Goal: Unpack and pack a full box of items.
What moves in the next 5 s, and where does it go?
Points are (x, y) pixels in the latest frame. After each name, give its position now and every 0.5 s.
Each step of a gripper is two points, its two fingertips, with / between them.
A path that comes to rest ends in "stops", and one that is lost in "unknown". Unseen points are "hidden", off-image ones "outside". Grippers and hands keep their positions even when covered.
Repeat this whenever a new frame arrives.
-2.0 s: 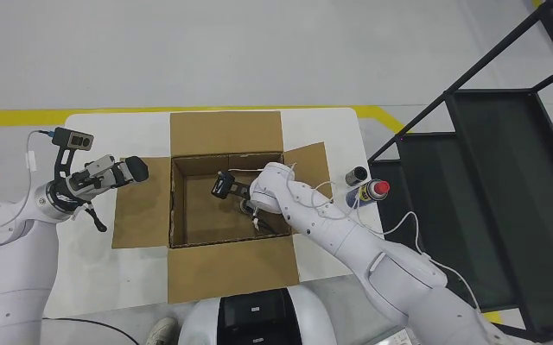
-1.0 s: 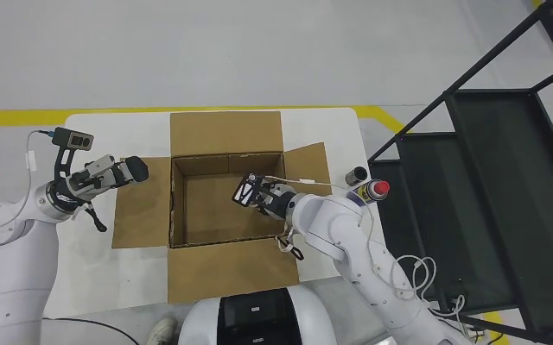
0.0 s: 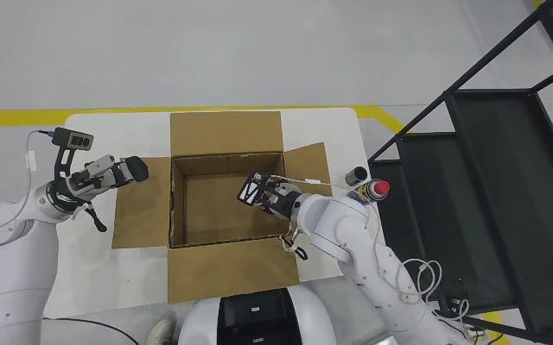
clear tape roll: (261, 198) (312, 203) (364, 208) (364, 208) (361, 229) (357, 233) (353, 237) stops
robot's right gripper: (258, 188)/(258, 187) (315, 190)/(315, 189) (354, 205)/(355, 205) (354, 205)/(355, 204) (359, 224)/(359, 223) (360, 227)/(360, 227) (355, 232)/(358, 229) (351, 237)/(364, 226) (351, 255)/(367, 233) (346, 248)/(359, 232) (349, 240)/(364, 227)

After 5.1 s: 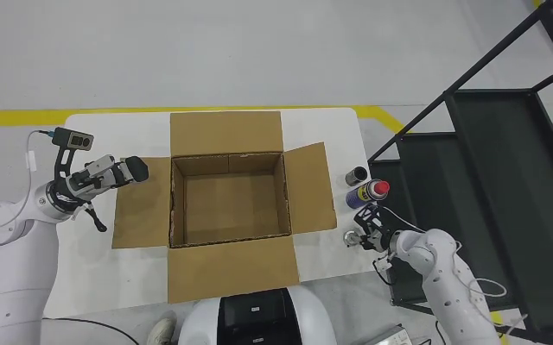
clear tape roll: (351, 238) (351, 238) (353, 236) (350, 231) (328, 226) (295, 215) (285, 208) (266, 202) (255, 197) (252, 198) (253, 202)
robot's right gripper: (350, 239)/(364, 226) (350, 239)/(362, 228) (354, 232)/(354, 232) (353, 239)/(353, 238) (328, 222)/(328, 221) (286, 202)/(286, 201) (286, 202)/(286, 201) (262, 192)/(262, 192) (252, 189)/(252, 188) (255, 193)/(255, 192) (255, 196)/(256, 196)

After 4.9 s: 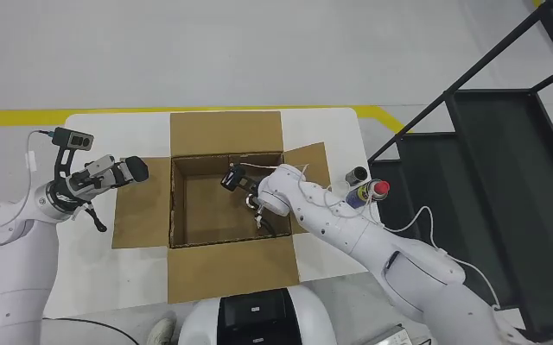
robot's right gripper: (255, 195)/(256, 195) (245, 207)/(259, 184) (235, 229)/(258, 181) (273, 223)/(299, 168) (279, 224)/(304, 169) (322, 206)/(357, 166) (338, 202)/(380, 169) (353, 199)/(395, 173) (365, 204)/(406, 185) (353, 204)/(391, 185) (349, 199)/(384, 183)

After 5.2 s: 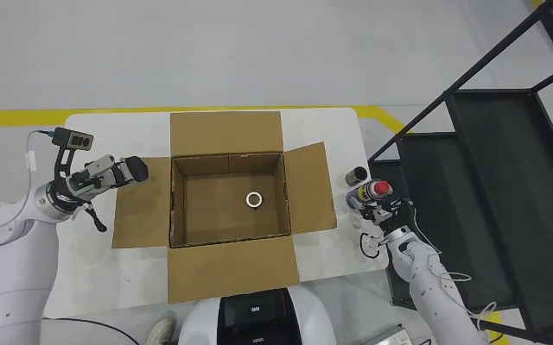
blue WD-40 spray can: (366, 193) (369, 191) (388, 191) (367, 192) (335, 193) (304, 193) (279, 194) (253, 196) (246, 195) (237, 199) (230, 201)
robot's right gripper: (348, 198)/(383, 183) (355, 191)/(373, 184) (371, 194)/(390, 184) (375, 194)/(392, 172) (305, 205)/(313, 181) (297, 206)/(305, 182) (274, 206)/(284, 185) (240, 204)/(258, 192) (233, 204)/(251, 193) (226, 212)/(246, 204) (216, 205)/(238, 202)

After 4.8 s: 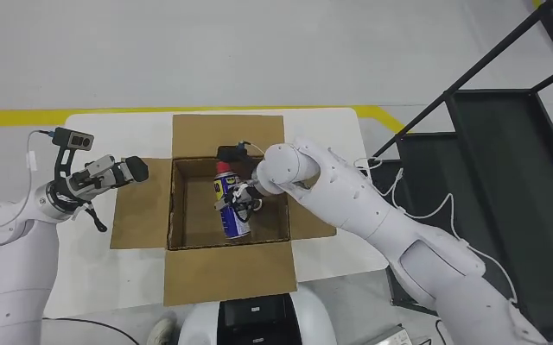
robot's right gripper: (216, 207)/(238, 202) (216, 207)/(238, 204) (200, 208)/(242, 200) (200, 210)/(238, 193) (281, 189)/(301, 169) (307, 182)/(332, 171) (338, 161)/(363, 160) (348, 149)/(377, 162) (349, 156)/(380, 172) (342, 161)/(374, 177) (347, 166)/(365, 174)

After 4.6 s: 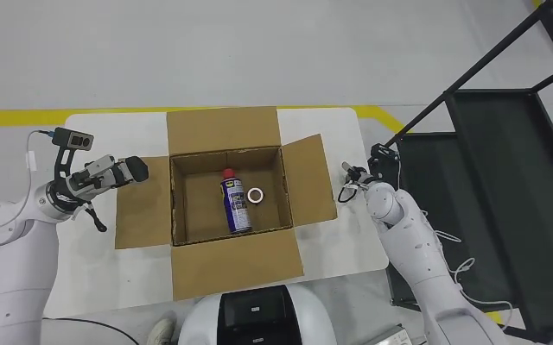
small grey cylinder with black top: (356, 176) (356, 172) (356, 169) (360, 155) (305, 168) (271, 192) (262, 200) (245, 199) (224, 198) (204, 196) (200, 193)
robot's right gripper: (341, 162)/(374, 177) (349, 167)/(363, 173) (351, 158)/(366, 164) (355, 146)/(372, 149) (295, 159)/(316, 148) (252, 200)/(269, 186) (249, 205)/(265, 190) (245, 203)/(261, 188) (237, 205)/(253, 188) (193, 203)/(204, 182) (194, 199)/(204, 180)

